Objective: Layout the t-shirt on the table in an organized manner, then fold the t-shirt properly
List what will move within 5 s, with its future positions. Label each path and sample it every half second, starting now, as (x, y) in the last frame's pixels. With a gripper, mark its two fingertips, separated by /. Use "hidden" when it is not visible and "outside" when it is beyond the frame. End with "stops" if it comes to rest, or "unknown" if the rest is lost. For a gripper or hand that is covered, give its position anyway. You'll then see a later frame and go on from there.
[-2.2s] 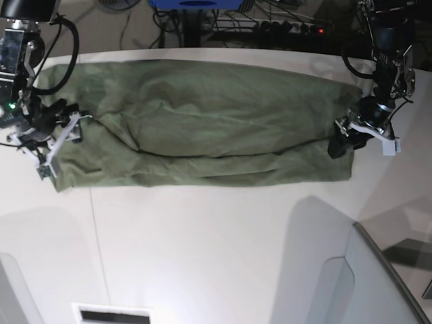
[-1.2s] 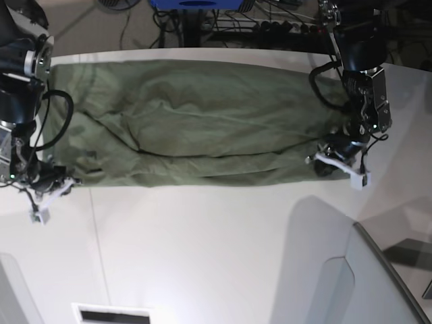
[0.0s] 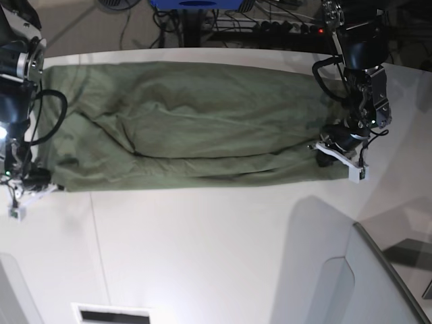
green t-shirt: (193, 127) (193, 127) (193, 127) (197, 128) (214, 131) (224, 133) (207, 133) (197, 134) (194, 134) (191, 134) (189, 134)
robot's left gripper: (322, 164)/(322, 164) (376, 155)/(376, 155) (366, 134)/(341, 142) (347, 140)/(330, 147) (340, 148)/(338, 149) (385, 147)/(383, 147) (313, 154)/(311, 154) (241, 158)/(238, 158) (224, 157)/(221, 156) (222, 160)/(220, 159) (221, 154)/(218, 153)
robot's right gripper: (45, 195)/(45, 195) (45, 200)/(45, 200) (63, 175)/(63, 175) (62, 173)/(62, 173) (63, 167)/(62, 167) (63, 158)/(63, 158) stops

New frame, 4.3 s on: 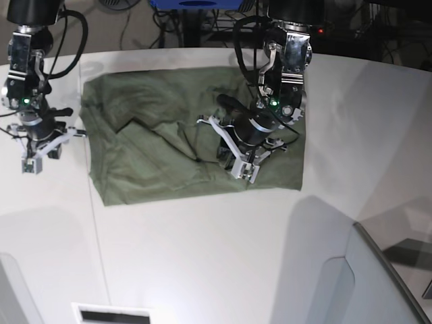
robot's left gripper: (223, 157)/(220, 156) (221, 156)/(219, 155) (218, 159)/(216, 158) (211, 159)/(208, 158) (209, 161)/(194, 155) (190, 162)/(163, 147) (252, 173)/(252, 173) (258, 154)/(258, 154) (227, 130)/(227, 130) (201, 125)/(201, 125) (252, 142)/(252, 142)

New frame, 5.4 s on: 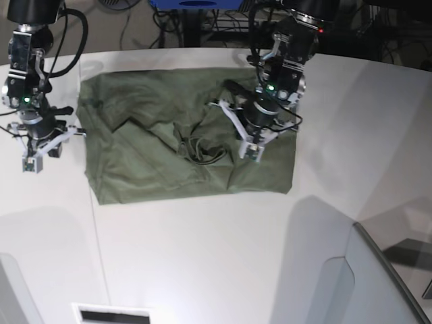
green t-shirt: (187, 134) (178, 124) (173, 117) (173, 117) (177, 127) stops
robot's left gripper: (239, 137)/(239, 137) (203, 118)/(203, 118) (182, 113)/(182, 113) (247, 124)/(247, 124) (259, 148)/(259, 148) (340, 127)/(340, 127) (339, 105)/(339, 105) (335, 95)/(335, 95) stops
robot's right gripper: (62, 159)/(62, 159) (62, 160)/(62, 160) (63, 160)/(63, 160) (75, 165)/(75, 165) (118, 145)/(118, 145) (234, 128)/(234, 128) (239, 128)/(239, 128) (216, 149)/(216, 149) (196, 168)/(195, 168) (163, 201)/(163, 201) (209, 151)/(209, 151)

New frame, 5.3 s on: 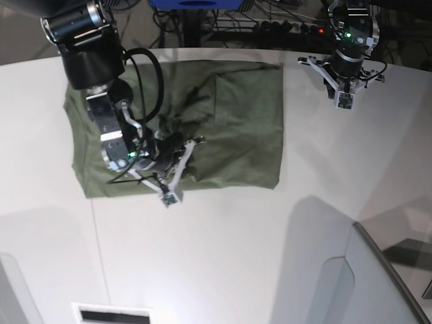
green t-shirt: (177, 127) (166, 136) (164, 138) (164, 138) (164, 138) (164, 138) (164, 138) (164, 138) (163, 137) (158, 132) (158, 132)
robot's left gripper: (334, 97)/(334, 96) (334, 98)/(334, 98) (333, 102)/(333, 102) (332, 97)/(332, 97) (332, 97)/(332, 97) (332, 99)/(332, 99) (330, 97)/(330, 97) (291, 125)/(291, 125) (287, 131)/(287, 131) (300, 116)/(300, 116) (270, 142)/(270, 142)
robot's right gripper: (189, 167)/(189, 167) (171, 180)/(171, 181) (217, 140)/(202, 154) (212, 135)/(202, 144) (209, 138)/(209, 139) (189, 131)/(188, 132) (182, 116)/(181, 116) (183, 133)/(162, 143) (206, 144)/(206, 144) (168, 113)/(167, 113) (158, 165)/(158, 165)

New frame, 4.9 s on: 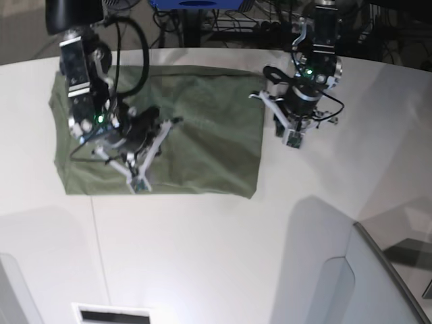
robot's left gripper: (282, 135)/(281, 135) (247, 133)/(247, 133) (262, 153)/(262, 153) (251, 205)/(250, 205) (275, 208)/(275, 208) (306, 162)/(305, 162) (292, 127)/(292, 127) (283, 133)/(283, 133) (259, 152)/(259, 152) (241, 158)/(241, 157) (252, 157)/(252, 157)
robot's right gripper: (164, 152)/(164, 152) (152, 179)/(152, 179) (148, 187)/(147, 187) (148, 185)/(148, 185) (142, 188)/(141, 188) (70, 191)/(39, 186) (74, 157)/(49, 149) (84, 149)/(60, 142) (105, 147)/(80, 143) (103, 143)/(87, 140) (100, 143)/(99, 143)

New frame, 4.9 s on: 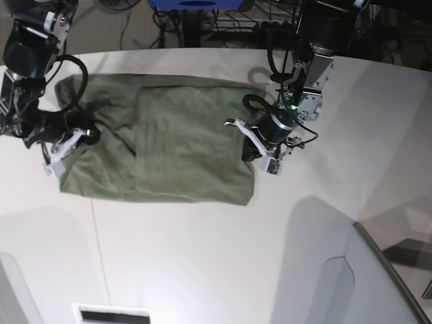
green t-shirt: (159, 139) (168, 139) (179, 140) (200, 141) (210, 142) (210, 142) (212, 141) stops
robot's left gripper: (248, 156)/(248, 156) (258, 161)/(258, 161) (247, 160)/(247, 160) (239, 158)/(239, 158) (252, 161)/(252, 161) (293, 164)/(293, 164) (364, 131)/(364, 131) (396, 108)/(396, 108) (390, 105)/(390, 105) (388, 101)/(388, 101) (388, 95)/(388, 95)
robot's right gripper: (99, 142)/(98, 141) (98, 154)/(96, 154) (145, 161)/(143, 162) (202, 173)/(200, 173) (220, 166)/(218, 166) (222, 170)/(220, 170) (267, 143)/(249, 148) (195, 173)/(184, 174) (186, 164)/(186, 164) (214, 157)/(214, 157) (241, 210)/(241, 210)

